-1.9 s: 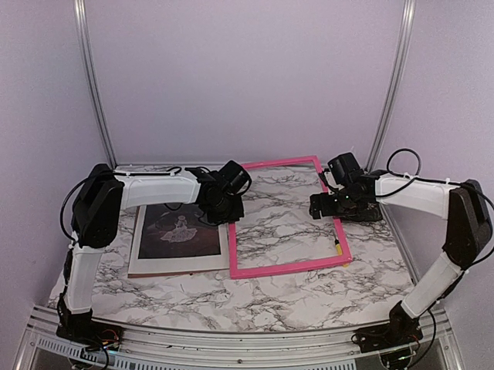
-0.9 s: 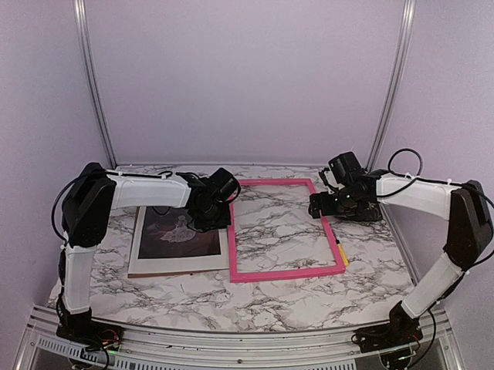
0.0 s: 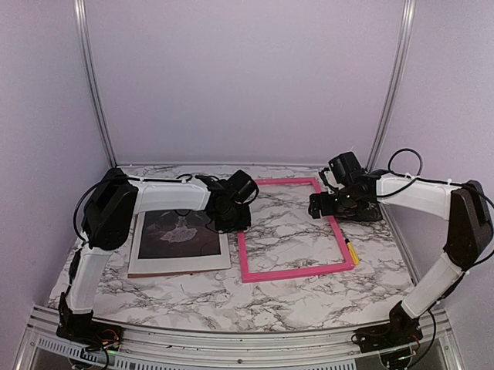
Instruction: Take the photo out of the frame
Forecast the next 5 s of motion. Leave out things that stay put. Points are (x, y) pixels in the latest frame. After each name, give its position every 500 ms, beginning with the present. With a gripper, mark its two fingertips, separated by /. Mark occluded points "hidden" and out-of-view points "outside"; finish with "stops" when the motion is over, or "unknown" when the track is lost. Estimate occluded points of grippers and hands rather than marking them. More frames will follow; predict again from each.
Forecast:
robot's left gripper: (237, 228)/(243, 227) (221, 216)/(233, 214) (148, 220)/(163, 214) (128, 232)/(142, 224) (127, 234)/(141, 226) (129, 243)/(143, 235) (133, 242)/(141, 237) stops
robot's right gripper: (310, 211)/(336, 209) (302, 211)/(327, 210) (238, 219)/(262, 216) (203, 229)/(226, 226) (209, 232)/(234, 229) (206, 232)/(231, 230) (203, 232)/(226, 231) (199, 212)/(218, 217) (206, 214)/(218, 221) (210, 224)/(214, 228) (215, 232)/(216, 232)

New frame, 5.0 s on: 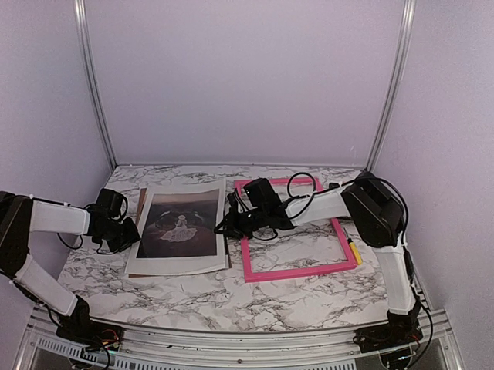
white mat with clear sheet: (181, 226) (195, 220) (246, 218) (255, 222) stops
robot's left gripper: (133, 243)/(140, 238) (128, 240)/(141, 233) (128, 249)/(141, 241) (127, 257)/(139, 249) (132, 255)/(139, 251) (135, 254)/(135, 254) (124, 259)/(135, 254) (121, 269)/(137, 258) (131, 268)/(145, 256) (133, 271)/(144, 260) (133, 267)/(142, 258)
robot's right gripper: (215, 232)/(216, 232) (231, 216)/(231, 216) (285, 222)/(285, 222) (300, 227)/(311, 228) (276, 206)/(293, 205) (223, 223)/(239, 220) (214, 222)/(230, 219) (181, 247)/(195, 240) (182, 255)/(195, 248) stops

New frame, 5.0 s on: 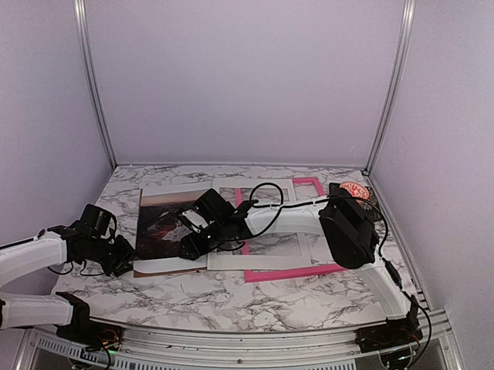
photo of woman in white dress: (184, 224) (184, 224) (161, 210) (140, 200) (157, 214) (187, 218) (215, 220) (230, 221) stops
robot's left gripper: (134, 266)/(142, 257) (136, 269)/(139, 264) (128, 237)/(128, 237) (115, 223)/(115, 223) (128, 248)/(128, 248) (152, 247)/(152, 247) (173, 254)/(173, 254) (175, 252)/(185, 243) (150, 195)/(178, 186) (128, 166)/(155, 159) (96, 209)/(122, 201)
robot's right gripper: (180, 256)/(194, 250) (180, 256)/(193, 250) (181, 253)/(195, 246) (195, 218)/(215, 215) (213, 226)/(234, 225) (237, 203)/(259, 203) (255, 200)/(278, 200) (258, 195)/(283, 195) (292, 169)/(322, 169) (361, 145)/(389, 151) (374, 214)/(400, 219)

